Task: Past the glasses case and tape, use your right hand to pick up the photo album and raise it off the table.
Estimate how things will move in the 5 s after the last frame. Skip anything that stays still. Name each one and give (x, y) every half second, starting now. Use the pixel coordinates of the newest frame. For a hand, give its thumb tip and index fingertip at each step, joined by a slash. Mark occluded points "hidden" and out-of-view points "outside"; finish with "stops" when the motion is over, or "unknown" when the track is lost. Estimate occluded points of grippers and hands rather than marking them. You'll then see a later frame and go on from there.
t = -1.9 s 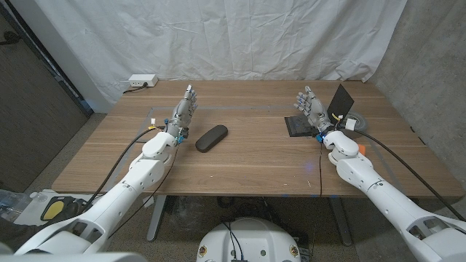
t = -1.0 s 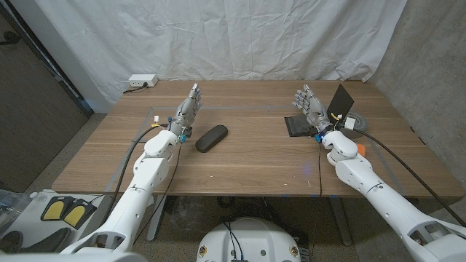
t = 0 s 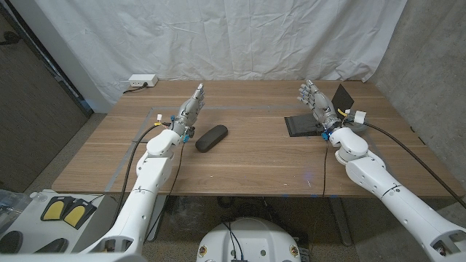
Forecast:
right robot hand: (309, 81)/(302, 86) (310, 79)/(303, 84) (311, 75)/(304, 80) (313, 71)/(306, 76) (315, 68)/(308, 73) (315, 64)/(309, 69) (315, 60)/(309, 64) (316, 57)/(311, 62) (318, 56)/(315, 61) (322, 54)/(320, 60) (325, 53)/(326, 61)

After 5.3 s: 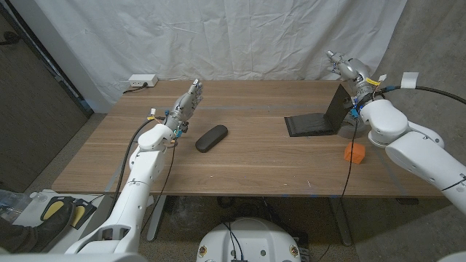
left robot hand: (197, 80)/(201, 85) (199, 79)/(202, 84) (202, 79)/(205, 84) (203, 79)/(206, 85) stops
right robot hand: (328, 52)/(331, 61) (331, 52)/(336, 62) (338, 51)/(343, 60) (345, 51)/(350, 60) (349, 52)/(357, 60) (353, 53)/(363, 60) (351, 56)/(364, 62) (349, 59)/(365, 65) (345, 62)/(363, 68) (339, 66)/(358, 71) (336, 69)/(355, 73)

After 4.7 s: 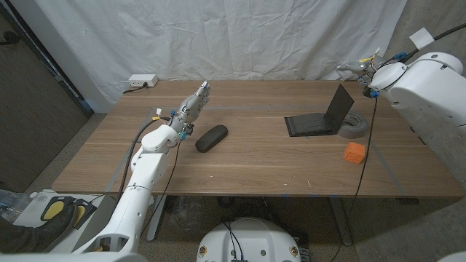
right robot hand: (337, 68)/(355, 72) (336, 69)/(354, 73) (336, 72)/(353, 75) (336, 76)/(352, 78) (336, 79)/(352, 80) (335, 82)/(351, 83) (334, 85)/(350, 84) (334, 88)/(350, 86) (333, 91)/(349, 87) stops

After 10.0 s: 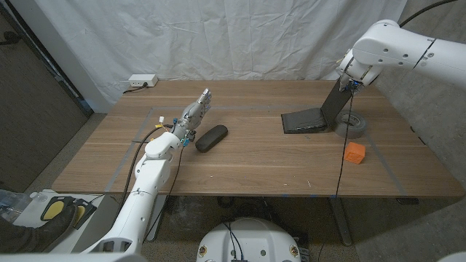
black photo album: (320, 111) (322, 109) (323, 106) (323, 104) (324, 100) (325, 98) (327, 92) (329, 86) (330, 82) (330, 78) (330, 75)
right robot hand: (341, 90)/(346, 87) (342, 87)/(347, 84) (343, 84)/(348, 80) (344, 81)/(349, 77) (344, 76)/(349, 73) (345, 71)/(350, 68) (346, 65)/(351, 62) (346, 59)/(351, 56) (346, 54)/(351, 51) (346, 50)/(351, 47) (345, 46)/(350, 44)

